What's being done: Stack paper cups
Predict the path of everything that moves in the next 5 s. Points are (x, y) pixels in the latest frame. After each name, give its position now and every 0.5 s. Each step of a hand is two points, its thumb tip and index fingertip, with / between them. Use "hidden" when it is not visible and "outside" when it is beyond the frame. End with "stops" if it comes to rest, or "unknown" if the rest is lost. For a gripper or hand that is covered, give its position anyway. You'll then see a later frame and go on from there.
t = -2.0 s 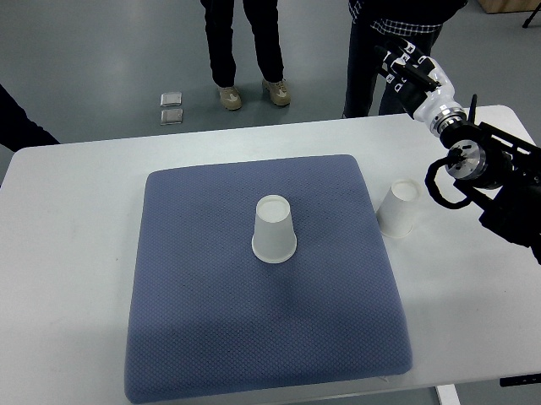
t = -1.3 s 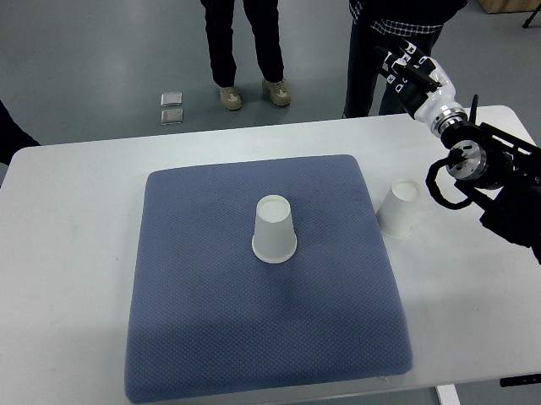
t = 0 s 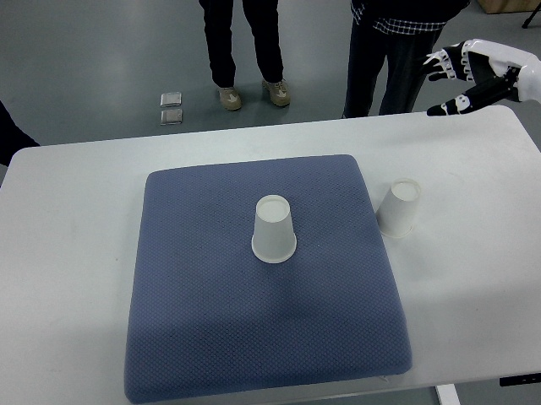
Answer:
white paper cup: (399, 208) (399, 208) (399, 208) (399, 208) (402, 209) (402, 207) (401, 203) (385, 168) (356, 141) (310, 156) (275, 181)
right robot hand: (428, 112)/(424, 68) (428, 178)/(401, 152) (417, 214)/(387, 193) (412, 220)/(383, 201) (413, 217)/(389, 202) (410, 212)/(389, 199) (405, 207)/(387, 195) (392, 172)/(371, 160) (364, 144)/(340, 134) (319, 158)/(292, 149) (284, 184)/(256, 177)
human hand on the left: outside outside outside outside outside outside outside outside (152, 44)/(149, 52) (128, 45)/(124, 52) (111, 22)/(106, 30)

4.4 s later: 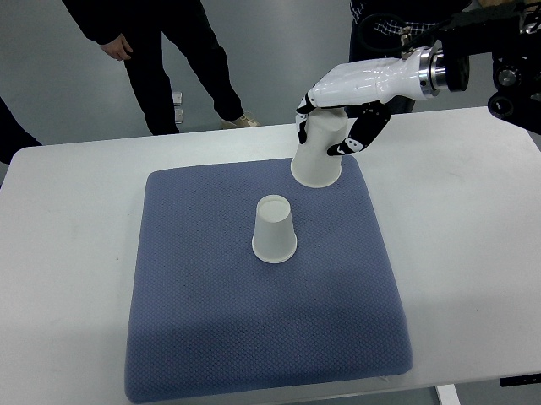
white paper cup: (320, 149) (276, 180) (273, 187) (273, 201) (274, 215) (274, 226) stops
right robot hand: (328, 152)/(302, 143) (285, 182)/(256, 176) (281, 189)/(254, 182) (285, 194)/(254, 185) (288, 199)/(254, 187) (285, 192)/(250, 175) (260, 139)/(230, 108) (252, 67)/(240, 24) (291, 69)/(294, 40) (313, 63)/(323, 43) (314, 66)/(326, 47)
human hand on the left: (132, 51)/(129, 58) (111, 22)/(106, 30) outside outside outside (124, 26)/(114, 33) (121, 31)/(112, 35) (121, 30)/(112, 34) (126, 30)/(117, 33) (118, 36)/(110, 41) outside

